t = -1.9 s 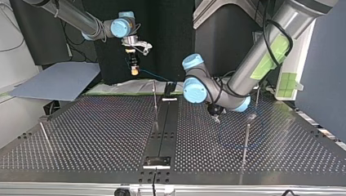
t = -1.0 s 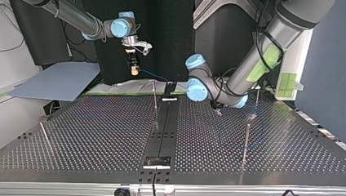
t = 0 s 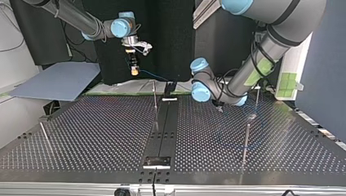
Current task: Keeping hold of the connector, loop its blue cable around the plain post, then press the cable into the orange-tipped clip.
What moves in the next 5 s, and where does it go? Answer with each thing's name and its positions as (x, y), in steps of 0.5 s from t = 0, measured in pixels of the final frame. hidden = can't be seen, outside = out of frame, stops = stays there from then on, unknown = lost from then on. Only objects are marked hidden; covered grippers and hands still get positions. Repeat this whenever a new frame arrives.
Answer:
robot's left gripper: (223, 108) (215, 102) (207, 95) (198, 92) (192, 90) (187, 87) (183, 84) (180, 88) stops

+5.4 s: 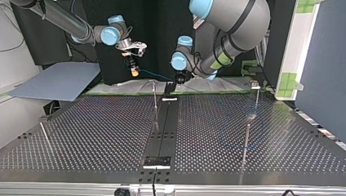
blue cable with connector: (221, 111) (220, 111) (220, 110) (218, 110) (216, 110) (214, 110) (213, 110) (212, 110) (213, 111) stops
robot's left gripper: (180, 87) (178, 85) (177, 82) (173, 79) (171, 82) (167, 81) (166, 81) (163, 82) (164, 83) (165, 86) (166, 87)
robot's right gripper: (136, 72) (134, 72) (133, 72) (129, 74) (121, 76) (121, 77) (119, 78) (119, 78) (121, 75) (121, 78) (121, 79)

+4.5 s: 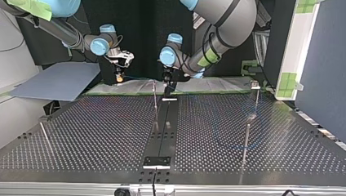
robot's left gripper: (165, 86) (166, 87) (167, 91) (167, 93) (167, 91) (167, 89) (165, 82) (160, 76) (157, 77) (157, 77) (160, 74)
robot's right gripper: (121, 78) (121, 79) (119, 82) (119, 86) (120, 86) (121, 85) (121, 85) (122, 85) (122, 85) (122, 84) (122, 76)

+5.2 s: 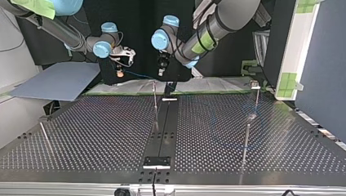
blue cable with connector: (212, 112) (215, 111) (218, 110) (219, 110) stops
robot's left gripper: (162, 73) (164, 71) (165, 72) (166, 72) (163, 73) (161, 79) (164, 81) (166, 81) (167, 80) stops
robot's right gripper: (121, 73) (124, 70) (127, 72) (131, 71) (131, 72) (131, 72) (131, 72) (131, 73) (131, 73) (128, 73) (127, 75)

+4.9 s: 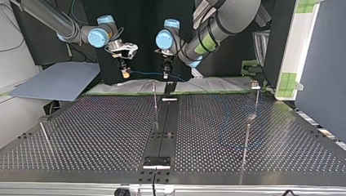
robot's left gripper: (166, 78) (168, 81) (170, 82) (169, 84) (168, 84) (169, 86) (169, 87) (171, 82) (169, 81) (158, 93) (165, 98)
robot's right gripper: (127, 74) (125, 77) (123, 80) (120, 81) (120, 79) (121, 79) (121, 79) (122, 79) (125, 78) (128, 75) (130, 75)

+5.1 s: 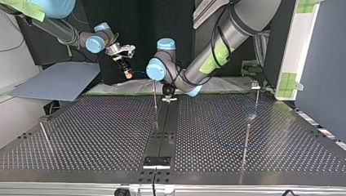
robot's left gripper: (170, 98) (181, 95) (181, 90) (183, 87) (177, 85) (178, 80) (177, 80) (174, 79) (176, 82) (175, 82) (177, 77)

